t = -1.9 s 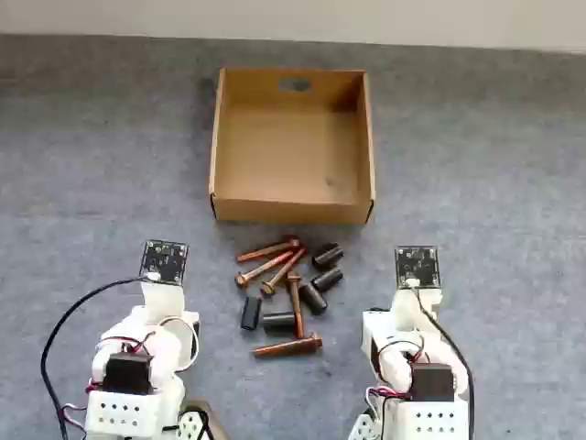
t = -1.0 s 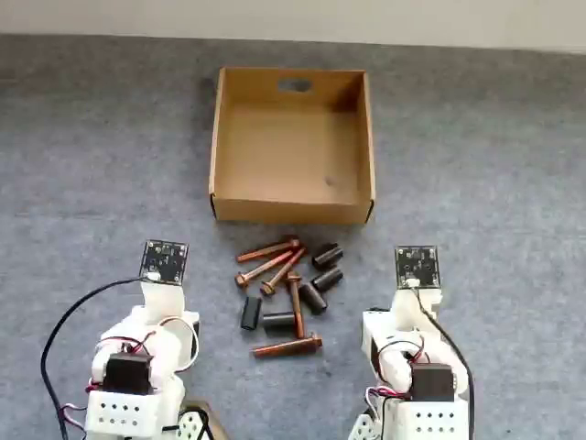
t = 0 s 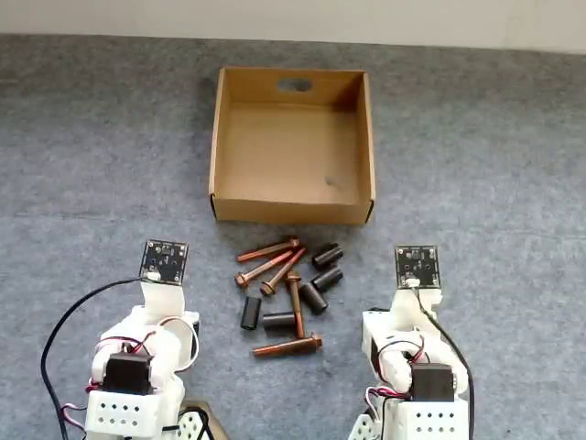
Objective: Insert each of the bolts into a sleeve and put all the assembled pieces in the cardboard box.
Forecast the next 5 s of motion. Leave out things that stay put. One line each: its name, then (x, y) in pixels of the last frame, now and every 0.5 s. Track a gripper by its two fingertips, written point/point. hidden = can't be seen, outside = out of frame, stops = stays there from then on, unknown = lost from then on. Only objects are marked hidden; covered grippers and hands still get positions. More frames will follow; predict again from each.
right gripper: (375, 311)/(381, 311) (366, 297)/(372, 296) (363, 247)/(367, 246) (387, 227)/(396, 224) (323, 282)/(352, 268) (309, 299)/(334, 284) (305, 302)/(325, 291) (309, 301)/(324, 291) (352, 318)/(368, 311) (379, 330)/(395, 323) (378, 321)/(394, 314)

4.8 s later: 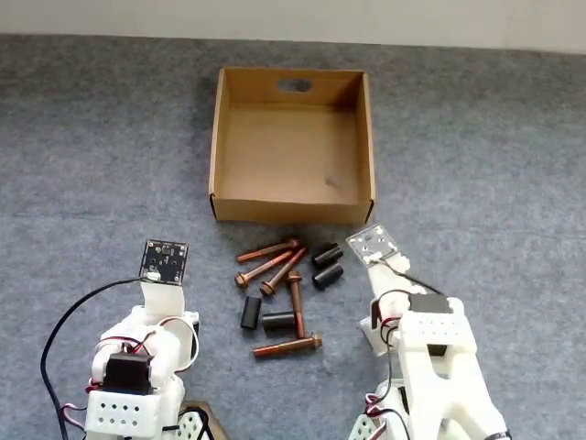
copper-colored bolt: (264, 269) (264, 269) (264, 269) (264, 269) (264, 269) (264, 269) (264, 269) (264, 269) (264, 269) (256, 269) (248, 270)
left gripper: (179, 319)/(185, 320) (179, 319)/(185, 320) (179, 319)/(185, 320) (162, 286)/(168, 287) (119, 234)/(138, 232) (157, 259)/(188, 262) (204, 273)/(233, 273) (219, 275)/(246, 274) (228, 277)/(253, 275) (228, 277)/(246, 275) (227, 277)/(239, 276)
right gripper: (381, 332)/(396, 324) (374, 304)/(391, 299) (368, 275)/(385, 274) stops

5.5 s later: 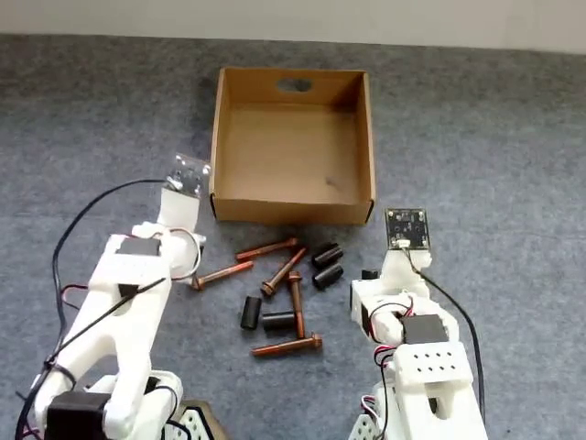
copper-colored bolt: (222, 275) (220, 270) (218, 266) (217, 265) (216, 267) (216, 265) (213, 265) (202, 277) (186, 295) (206, 291) (209, 291)
left gripper: (190, 271)/(201, 273) (193, 272)/(204, 271) (197, 273)/(208, 268) (192, 272)/(208, 263) (192, 272)/(211, 261) (200, 271)/(214, 261) (200, 268)/(211, 260) (193, 272)/(204, 269) (184, 280)/(195, 285) (207, 279)/(218, 284) (210, 278)/(221, 283)

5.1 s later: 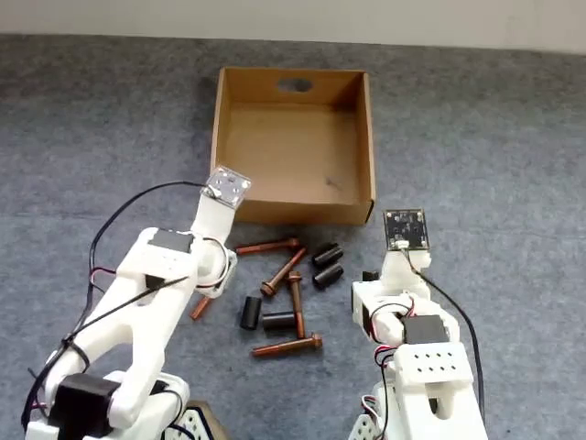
black cylindrical sleeve: (375, 279) (375, 279) (375, 279) (329, 235) (320, 204) hidden hidden hidden (325, 214) (328, 223) hidden
copper-colored bolt: (210, 291) (221, 296) (221, 253) (244, 163) (270, 144) (334, 154) (331, 172) (320, 193) (326, 210) (329, 223) (329, 201)
left gripper: (211, 278)/(222, 283) (225, 280)/(235, 287) (223, 239)/(234, 246) (235, 159)/(255, 160) (262, 137)/(282, 139) (326, 144)/(347, 148) (323, 163)/(343, 167) (311, 184)/(331, 189) (272, 180)/(308, 192) (186, 250)/(205, 256) (187, 259)/(204, 264)
right gripper: (366, 277)/(384, 276) (366, 277)/(384, 276) (366, 277)/(384, 276) (318, 236)/(338, 230) (308, 205)/(331, 200) (319, 209)/(341, 203) (318, 210)/(340, 205) (312, 212)/(334, 206) (313, 211)/(337, 203) (315, 220)/(339, 215) (318, 198)/(339, 194)

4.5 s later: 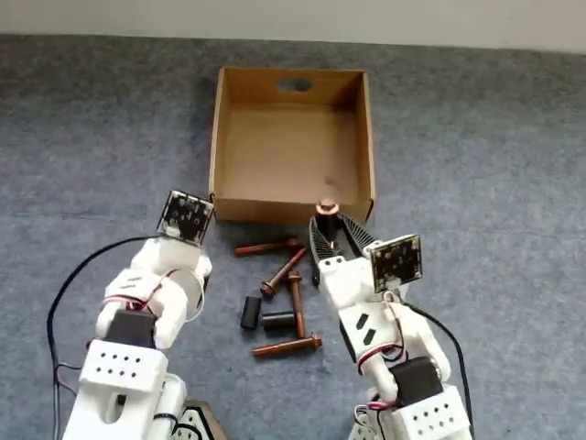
black cylindrical sleeve: (328, 223) hidden hidden hidden hidden (334, 165) (335, 178) (337, 183) (340, 184) stops
copper-colored bolt: (329, 223) (329, 201) (330, 180) (331, 161) (334, 153) (334, 169) (335, 182) (337, 186) (340, 188) stops
left gripper: (186, 250)/(205, 256) (187, 259)/(204, 264) (188, 269)/(204, 272) (190, 276)/(204, 279) stops
right gripper: (315, 220)/(339, 215) (318, 198)/(339, 194) (320, 176)/(340, 173) (323, 155)/(341, 153) (325, 146)/(343, 145) (324, 164)/(343, 163) (325, 178)/(346, 176) (325, 176)/(353, 175) (335, 145)/(364, 145) (334, 171)/(363, 168) (326, 234)/(355, 226)

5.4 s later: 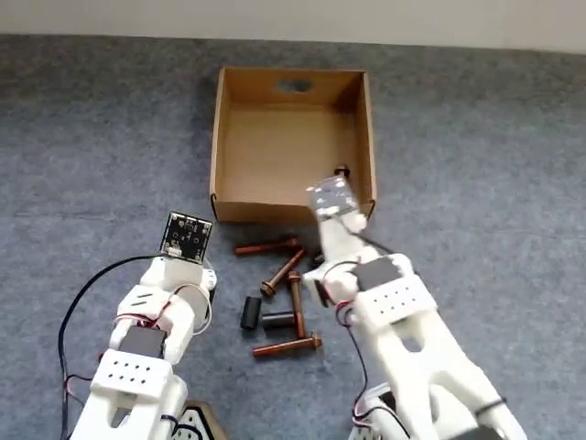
right gripper: (320, 285)/(348, 272) (312, 285)/(336, 271) (315, 281)/(332, 270) (344, 280)/(362, 274) (372, 279)/(391, 278) (381, 291)/(395, 286) (385, 307)/(394, 296) (389, 323)/(393, 305) stops

